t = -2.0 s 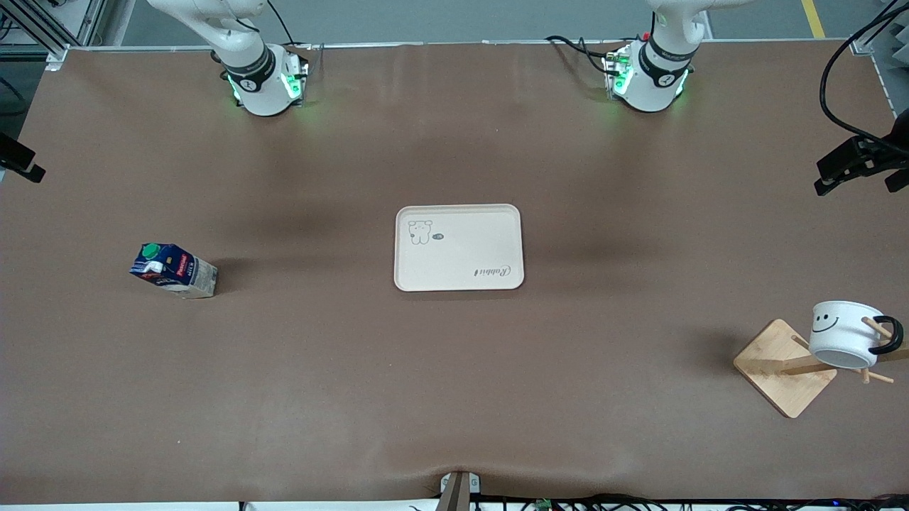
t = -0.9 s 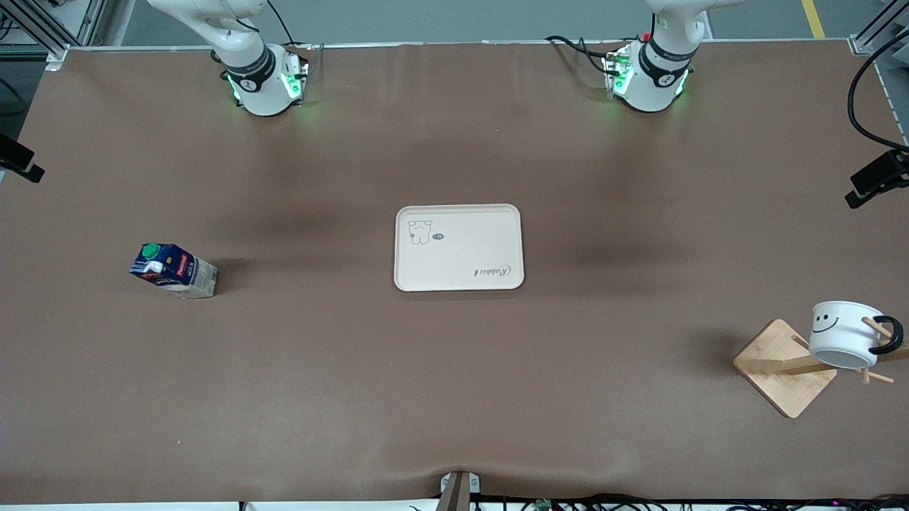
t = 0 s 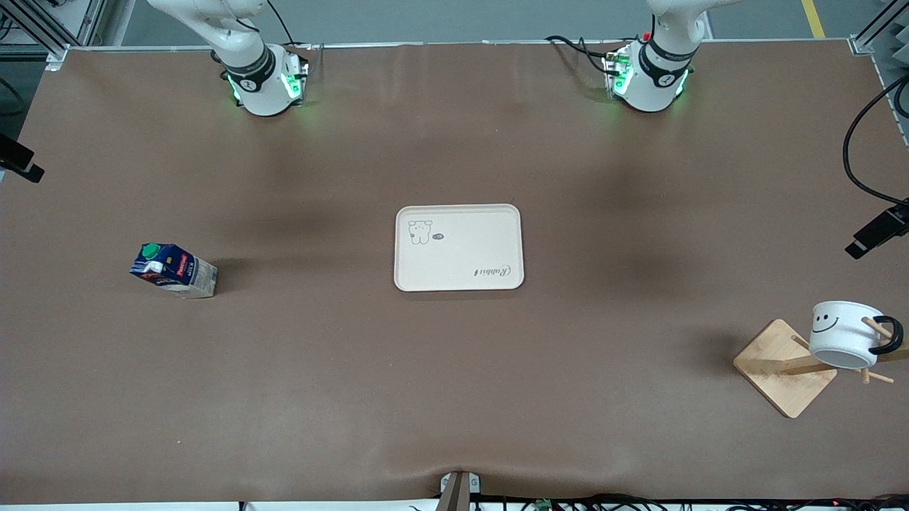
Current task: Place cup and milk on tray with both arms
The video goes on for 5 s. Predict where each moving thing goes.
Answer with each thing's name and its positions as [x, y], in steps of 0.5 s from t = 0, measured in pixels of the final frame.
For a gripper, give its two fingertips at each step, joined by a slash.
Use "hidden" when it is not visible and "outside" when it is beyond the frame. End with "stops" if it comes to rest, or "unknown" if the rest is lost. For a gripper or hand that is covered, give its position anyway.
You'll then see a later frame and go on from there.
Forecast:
white smiley mug: [848, 335] [848, 335] [848, 335] [850, 337] [852, 339] [850, 335] [850, 324] [848, 325] [832, 319] [775, 312] [691, 291]
robot's left gripper: [854, 254]/[894, 233] [855, 279]/[887, 256] [842, 296]/[869, 273] [832, 326]/[854, 307] [833, 332]/[847, 321] [833, 333]/[840, 328] [832, 334]/[834, 333] [828, 338]/[830, 337] [815, 331]/[817, 330] [758, 321]/[760, 320] [674, 292]/[676, 292]
robot's right gripper: outside/[38, 177] outside/[38, 177] outside/[39, 180] outside/[45, 188] outside/[41, 201] outside/[45, 205] [5, 201]/[60, 212] [22, 204]/[72, 216] [35, 195]/[85, 206] [71, 207]/[119, 216] [94, 222]/[139, 231]

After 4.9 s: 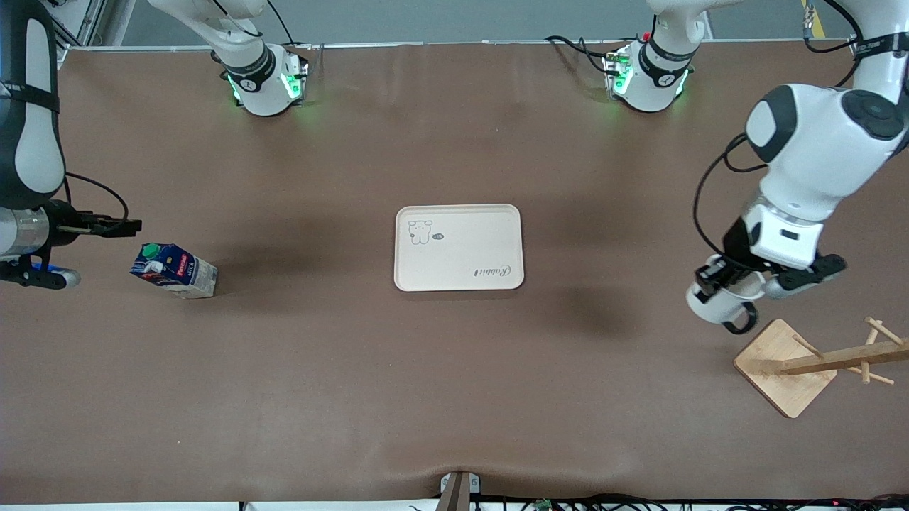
white smiley mug: [723, 297] [612, 277] [545, 262] hidden hidden hidden hidden hidden hidden [498, 234] [498, 234]
blue and white milk carton: [175, 270] [175, 270] [175, 270] [175, 270] [175, 269] [177, 263] [188, 252] [223, 250] [290, 242] [382, 230] [412, 228]
robot's left gripper: [704, 301]/[706, 301] [596, 277]/[598, 276] [530, 260]/[532, 259] [480, 252]/[481, 251] [477, 238]/[479, 237] [478, 237]/[480, 236] [481, 240]/[484, 238] [474, 256]/[496, 239] [491, 283]/[521, 255] [564, 295]/[598, 266] [669, 283]/[711, 255]
robot's right gripper: [92, 215]/[137, 223] [103, 241]/[146, 248] [117, 248]/[159, 255] [125, 258]/[165, 265] [129, 268]/[169, 275] [143, 250]/[169, 254] [148, 243]/[170, 246] [180, 239]/[203, 242] [263, 236]/[285, 240] [372, 215]/[394, 219] [390, 221]/[411, 225]

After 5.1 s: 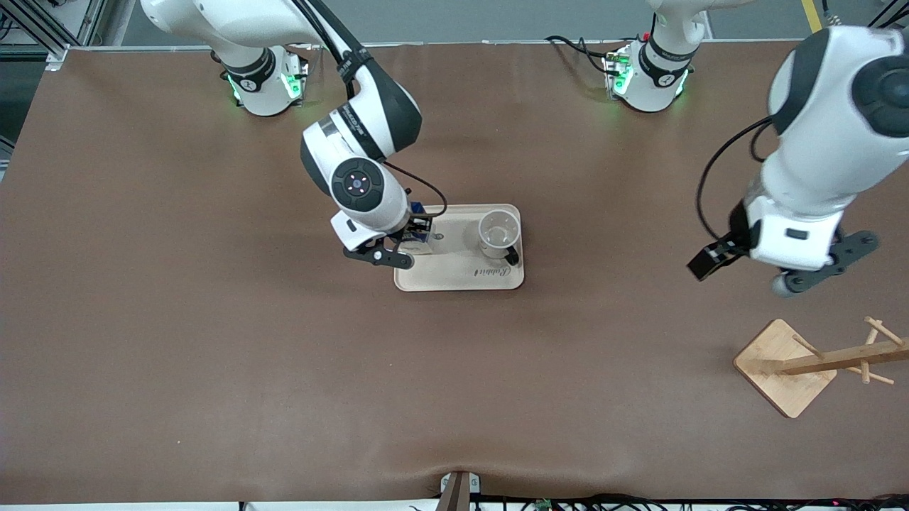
robot's left gripper: [699, 275]/[744, 248] [765, 249]/[820, 225] [807, 221]/[865, 197] [836, 181]/[898, 166] [834, 170]/[896, 158] [822, 170]/[884, 160] [810, 172]/[872, 162] [802, 179]/[863, 169] [795, 185]/[856, 176] [791, 185]/[852, 177] [787, 187]/[848, 179]
robot's right gripper: [394, 224]/[415, 228] [398, 230]/[432, 236] [395, 232]/[434, 239] [378, 237]/[420, 247] [313, 264]/[355, 282] [248, 281]/[284, 307] [248, 278]/[292, 300] [174, 264]/[220, 288] [77, 222]/[128, 238] outside/[45, 213] [4, 190]/[64, 193]

